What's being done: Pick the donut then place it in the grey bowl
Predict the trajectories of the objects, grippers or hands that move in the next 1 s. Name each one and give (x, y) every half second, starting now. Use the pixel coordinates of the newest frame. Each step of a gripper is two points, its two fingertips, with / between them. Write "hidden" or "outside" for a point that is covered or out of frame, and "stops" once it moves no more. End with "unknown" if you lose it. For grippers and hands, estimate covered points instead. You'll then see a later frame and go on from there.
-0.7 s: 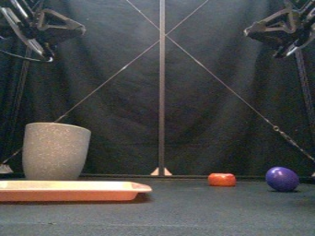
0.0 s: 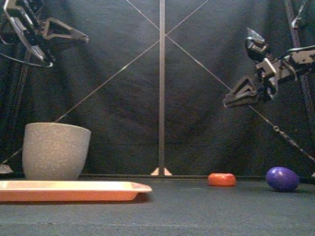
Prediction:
left gripper: (88, 38)/(87, 42) (88, 41)/(86, 45) (87, 47)/(86, 51)
right gripper: (223, 102)/(226, 107) (218, 131)/(225, 140) (216, 165)/(224, 171)

